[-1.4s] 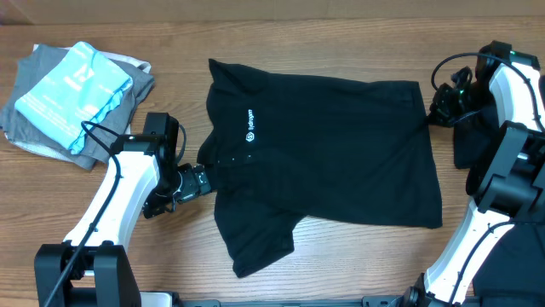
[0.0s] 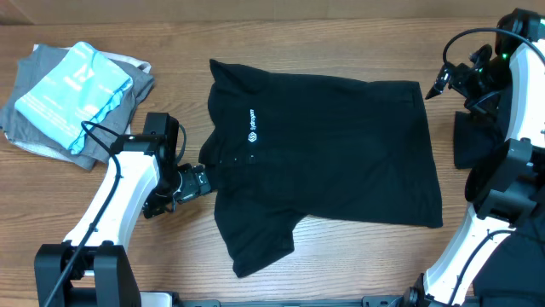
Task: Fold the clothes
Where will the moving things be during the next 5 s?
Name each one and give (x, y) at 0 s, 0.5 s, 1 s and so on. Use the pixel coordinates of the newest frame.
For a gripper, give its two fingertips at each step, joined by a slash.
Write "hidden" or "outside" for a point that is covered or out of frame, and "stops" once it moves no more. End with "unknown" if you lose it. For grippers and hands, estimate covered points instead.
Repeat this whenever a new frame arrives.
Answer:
robot's left gripper: (164, 211)/(203, 194) (164, 210)/(203, 193) (165, 198)/(204, 183) (182, 101)/(182, 101) (203, 70)/(204, 70) (242, 93)/(259, 102) (243, 70)/(259, 79) (246, 86)/(259, 94) (251, 80)/(251, 81) (253, 55)/(253, 55) (254, 55)/(256, 56)
robot's right gripper: (426, 100)/(462, 122) (431, 80)/(465, 100) stops

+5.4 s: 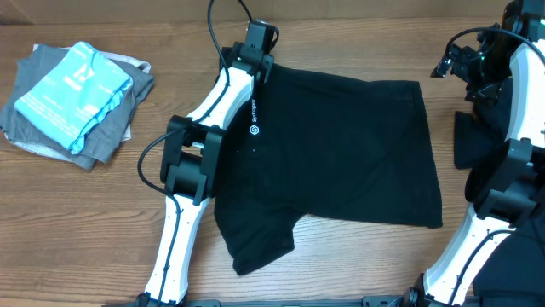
robot's left gripper: (239, 54)/(259, 61) (197, 45)/(240, 44) (147, 94)/(201, 84) (140, 168)/(187, 150) (194, 191)/(218, 168) (199, 192)/(214, 170) (198, 191)/(207, 177) (201, 184)/(206, 173) (214, 176)/(214, 175) (229, 131)/(230, 131) (268, 154)/(268, 153)

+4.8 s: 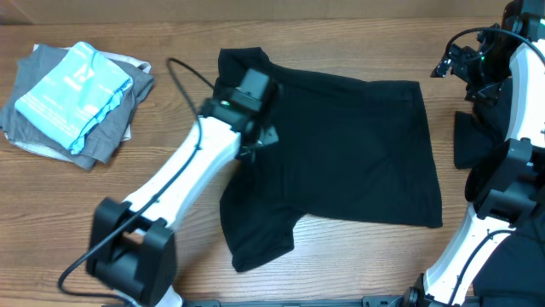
robot's left gripper: (256, 139)/(256, 139) (269, 165)/(269, 165) (262, 162)/(283, 164) (267, 138)/(296, 142) (214, 129)/(233, 119) (215, 156)/(231, 145) (221, 150)/(236, 138) (215, 145)/(229, 132) (217, 140)/(231, 126) (222, 138)/(236, 124) (225, 139)/(234, 132)

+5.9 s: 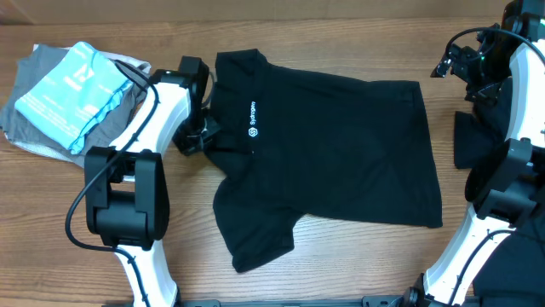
black polo shirt with white logo: (313, 153) (310, 152) (307, 152) (304, 152) stops
robot's left gripper: (202, 149)/(202, 149) (171, 150)/(172, 150) (152, 153)/(169, 145) (203, 129)/(215, 126) (215, 159)/(225, 157) (183, 171)/(191, 169) (197, 114)/(197, 114) (226, 67)/(226, 67) (232, 89)/(232, 89) (228, 72)/(232, 71) (214, 65)/(242, 62)

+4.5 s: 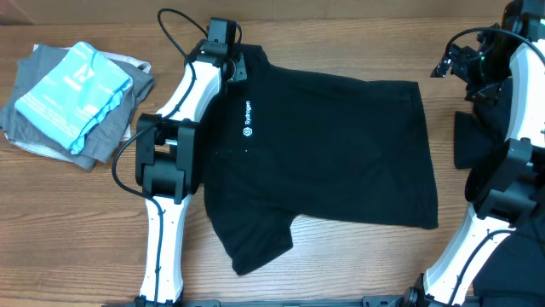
robot's left gripper: (228, 72)/(232, 71) (214, 65)/(242, 62) (174, 97)/(225, 91) (222, 173)/(272, 179) (206, 195)/(256, 197) (213, 191)/(260, 189) (209, 193)/(256, 193) (214, 189)/(259, 189) (215, 201)/(258, 201) stops
robot's right gripper: (431, 79)/(466, 99) (431, 79)/(466, 99) (431, 79)/(466, 99) (431, 79)/(466, 99) (431, 76)/(466, 96) (429, 107)/(433, 111) (433, 173)/(446, 183) (421, 211)/(435, 225) (412, 216)/(426, 234) (406, 214)/(421, 236) (406, 213)/(425, 240)

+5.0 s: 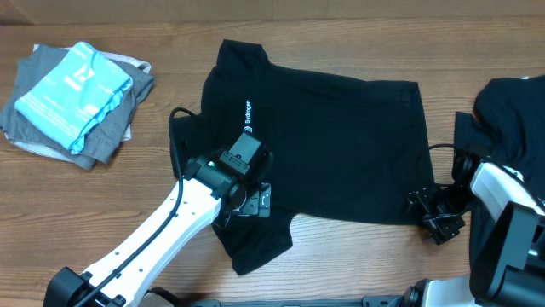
robot's right gripper: (406, 213)/(425, 240) (404, 213)/(428, 245) (403, 213)/(428, 248) (402, 214)/(428, 249) (404, 220)/(433, 254) (412, 215)/(440, 249) (416, 214)/(441, 250) (413, 219)/(435, 254) (414, 219)/(437, 255) (413, 221)/(437, 257) (417, 226)/(433, 251)

